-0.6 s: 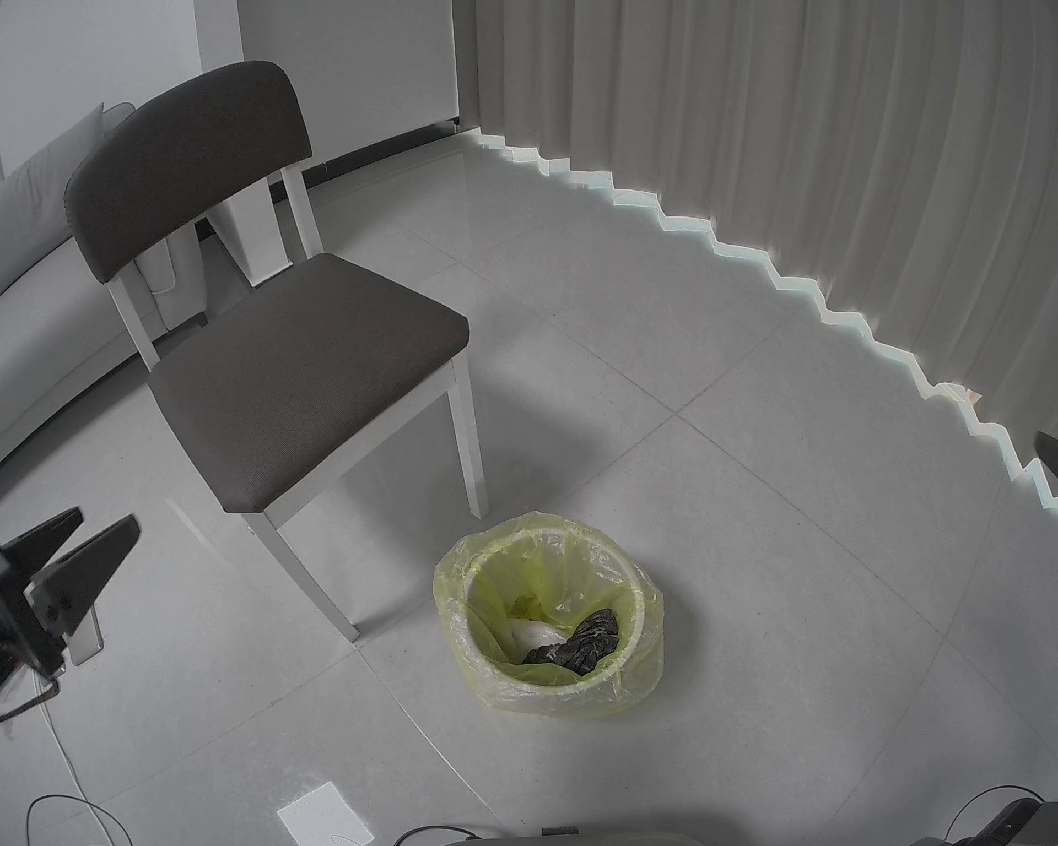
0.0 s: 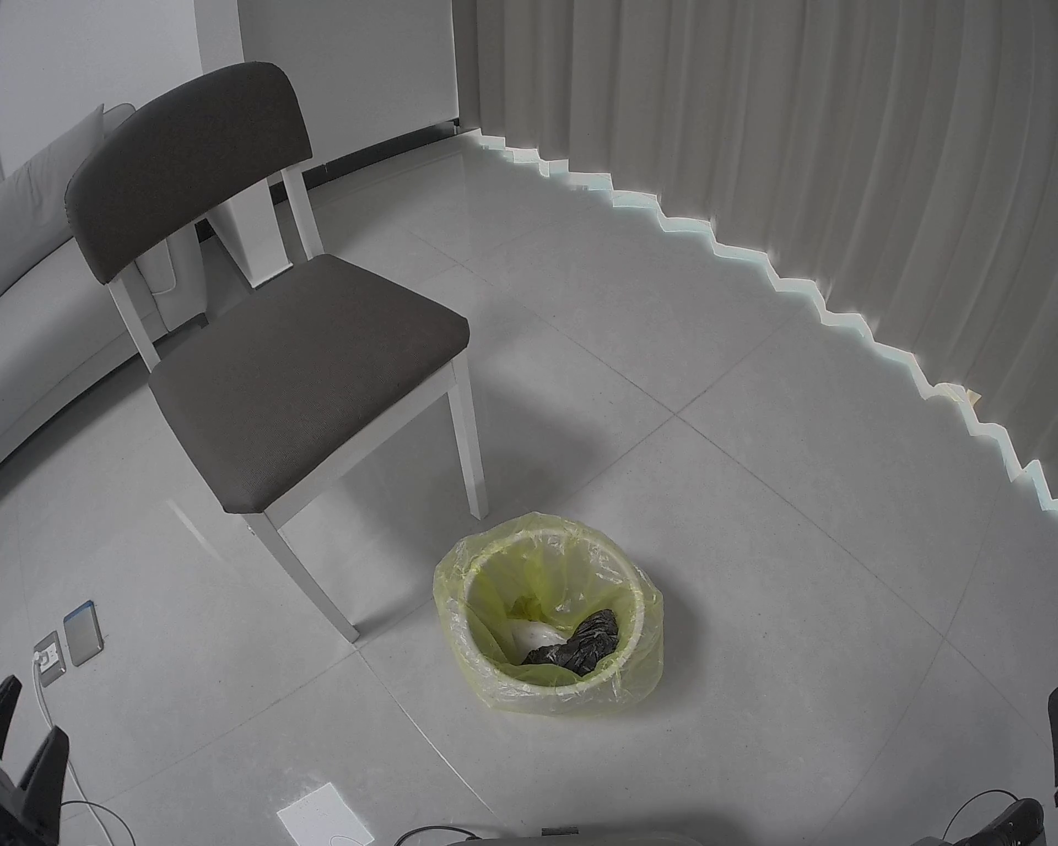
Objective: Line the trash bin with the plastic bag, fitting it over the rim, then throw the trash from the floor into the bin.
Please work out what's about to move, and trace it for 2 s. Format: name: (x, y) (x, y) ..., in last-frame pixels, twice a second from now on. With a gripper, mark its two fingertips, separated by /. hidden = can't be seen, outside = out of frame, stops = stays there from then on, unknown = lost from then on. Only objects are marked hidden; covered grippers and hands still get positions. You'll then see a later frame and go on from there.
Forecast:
robot's left gripper: (24, 682)/(71, 735) (31, 690)/(96, 729) (52, 708)/(126, 744) stops
robot's right gripper: outside (1016, 692)/outside (995, 718)/(1050, 663) (1013, 694)/outside (988, 725)/(1047, 666)

